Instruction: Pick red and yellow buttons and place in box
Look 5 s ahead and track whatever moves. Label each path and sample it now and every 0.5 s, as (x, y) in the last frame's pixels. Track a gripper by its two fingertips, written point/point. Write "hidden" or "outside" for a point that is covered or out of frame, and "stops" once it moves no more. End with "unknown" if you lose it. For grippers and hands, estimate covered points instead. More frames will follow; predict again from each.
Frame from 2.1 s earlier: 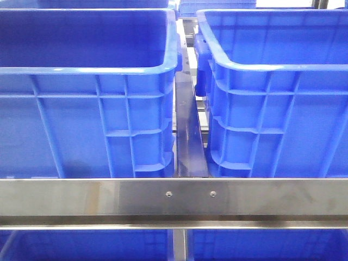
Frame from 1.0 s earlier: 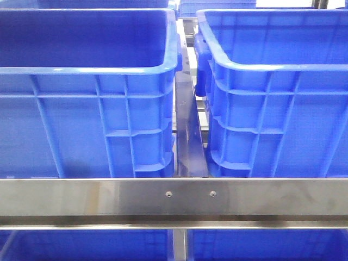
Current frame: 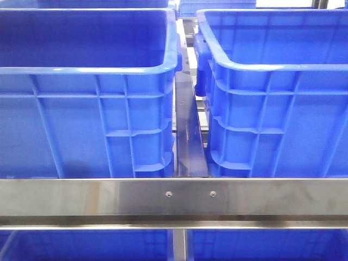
left gripper: outside outside (45, 63)/(83, 61) (47, 80)/(85, 78) (53, 101)/(81, 99) (57, 106)/(76, 104) (62, 59)/(80, 53) outside outside outside outside

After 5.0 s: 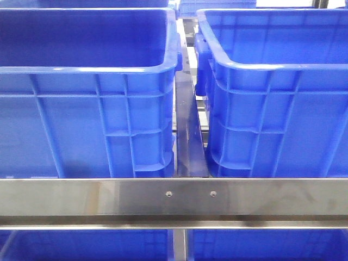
red push button: hidden hidden hidden hidden hidden hidden hidden (241, 7) (268, 38) (285, 56) hidden
right gripper: outside outside outside outside outside outside outside outside outside (275, 60)/(296, 59) (274, 68)/(298, 67)

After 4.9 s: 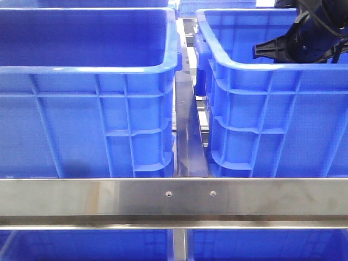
left gripper: outside outside outside outside outside outside outside (0, 28)/(10, 27) (0, 81)/(21, 80) (0, 101)/(19, 99) (0, 98)/(14, 96)
right gripper: (276, 70)/(297, 69) (268, 60)/(302, 60) (282, 20)/(325, 21) outside outside outside outside outside outside outside outside

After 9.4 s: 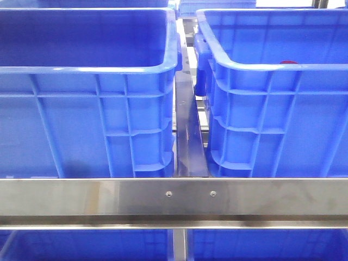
yellow push button: hidden hidden hidden (347, 48) (341, 56) hidden hidden (339, 68) stops
right gripper: outside outside outside outside (329, 51)/(347, 51) (325, 56)/(347, 56) (321, 63)/(347, 63) (331, 48)/(347, 48) outside outside outside

